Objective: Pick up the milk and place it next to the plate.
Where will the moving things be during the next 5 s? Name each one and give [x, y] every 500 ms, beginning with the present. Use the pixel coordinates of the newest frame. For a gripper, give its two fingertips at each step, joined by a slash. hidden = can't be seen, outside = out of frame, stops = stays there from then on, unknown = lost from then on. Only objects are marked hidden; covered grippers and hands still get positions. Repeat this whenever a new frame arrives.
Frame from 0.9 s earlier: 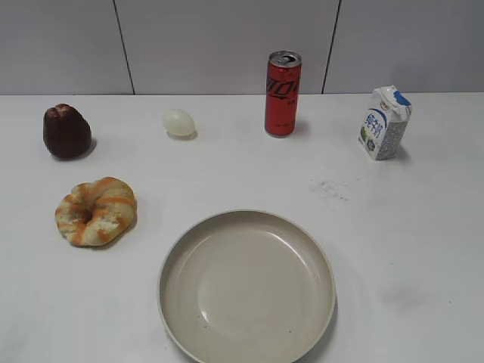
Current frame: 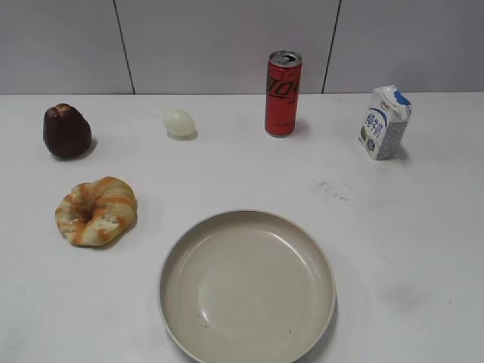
white and blue milk carton: [385, 123] [385, 123] [385, 123] [385, 123] [385, 123] [384, 122] [286, 81] [234, 112] [239, 134] [244, 156] [249, 178]
robot's right gripper: outside outside [464, 84]/outside [397, 69]/[435, 65] [377, 114]/[408, 111] [381, 117]/[396, 114] [293, 79]/[301, 71] [236, 115]/[239, 102] [248, 156]/[251, 143] [247, 180]/[252, 161] [255, 113]/[272, 83]

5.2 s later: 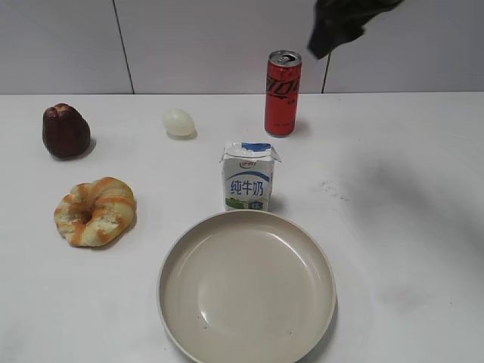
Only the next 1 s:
robot's right gripper: [322, 51]/[353, 29] outside outside

